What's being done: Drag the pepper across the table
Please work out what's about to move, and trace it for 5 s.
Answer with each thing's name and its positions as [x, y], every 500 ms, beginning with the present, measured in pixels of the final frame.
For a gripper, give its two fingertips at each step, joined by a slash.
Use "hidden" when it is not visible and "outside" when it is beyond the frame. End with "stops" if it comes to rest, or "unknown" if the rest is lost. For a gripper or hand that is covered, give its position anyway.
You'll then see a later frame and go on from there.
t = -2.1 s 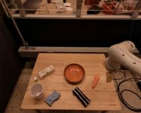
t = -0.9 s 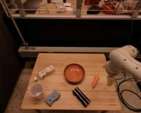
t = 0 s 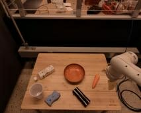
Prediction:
robot's right gripper: [111, 89]/[104, 73] [111, 90]/[104, 74] [111, 90]/[103, 74] [111, 89]/[102, 74] [111, 88]/[101, 74] [110, 88]/[100, 75] [109, 88]/[99, 75] [108, 88]/[97, 75] [107, 87]/[96, 75] [107, 87]/[95, 76] [106, 87]/[95, 76]

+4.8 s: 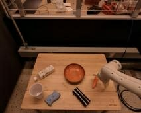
orange pepper: [96, 81] [96, 81] [95, 81] [95, 81] [95, 81] [95, 81] [95, 81] [95, 82] [96, 82] [95, 81] [92, 80]
robot's right gripper: [106, 87]/[95, 76] [106, 87]/[95, 76] [106, 87]/[94, 76] [106, 86]/[94, 76] [106, 86]/[94, 76] [106, 86]/[94, 76] [105, 85]/[94, 76] [104, 85]/[95, 77] [102, 83]/[96, 78] [97, 79]/[96, 79] [95, 79]/[94, 78]

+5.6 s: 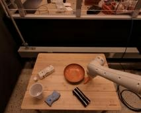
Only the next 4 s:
orange pepper: [89, 78] [87, 77] [85, 77] [85, 76] [84, 76] [84, 76] [83, 76] [82, 77] [82, 77]
terracotta bowl: [74, 73] [73, 73] [72, 73] [71, 73] stops
robot's right gripper: [91, 77]/[90, 77] [88, 77]/[88, 76] [87, 75]/[86, 75] [86, 75]/[85, 74] [85, 75]/[85, 74] [85, 74]/[84, 74] [85, 74]/[84, 74] stops

